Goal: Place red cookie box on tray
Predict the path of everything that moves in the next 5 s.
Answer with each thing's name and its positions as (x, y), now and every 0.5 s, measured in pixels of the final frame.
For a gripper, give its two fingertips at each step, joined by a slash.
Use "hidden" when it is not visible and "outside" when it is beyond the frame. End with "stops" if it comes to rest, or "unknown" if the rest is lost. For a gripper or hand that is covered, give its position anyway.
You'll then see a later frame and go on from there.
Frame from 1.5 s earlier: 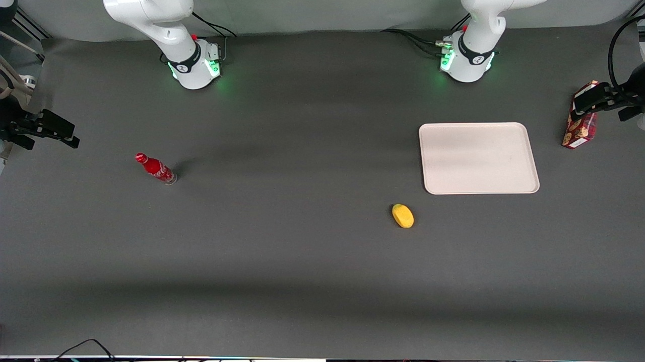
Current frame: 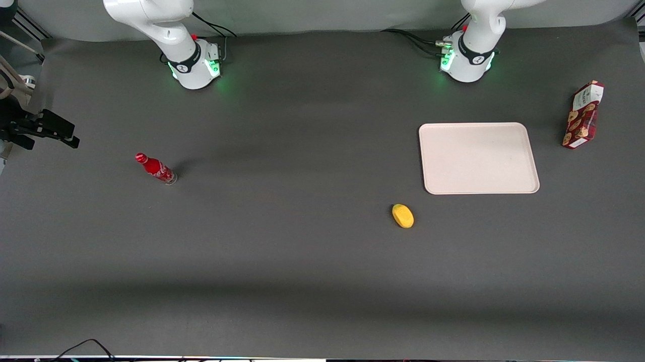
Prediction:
red cookie box: (582, 116) (582, 116) (582, 116) (582, 116) (582, 116) (582, 116) (587, 118) (594, 121) (600, 125) (575, 129) (544, 134)
right gripper: outside outside outside (585, 100)/(585, 90) (582, 103)/(582, 93) (579, 107)/(578, 97) (584, 112)/(584, 103) (591, 118)/(592, 109) (599, 124)/(600, 116) (574, 128)/(577, 121) (541, 134)/(544, 127)

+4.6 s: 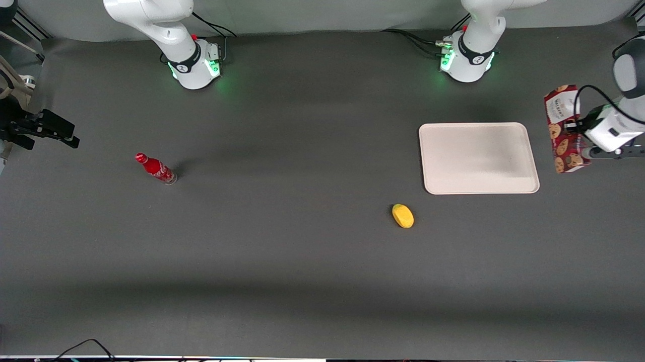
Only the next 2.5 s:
red cookie box: (566, 130) (538, 136) (528, 147) stops
right gripper: (565, 129)/(568, 122) (534, 136)/(537, 129) (524, 143)/(527, 136) (539, 143)/(542, 134) (568, 139)/(570, 127) (588, 136)/(590, 122)

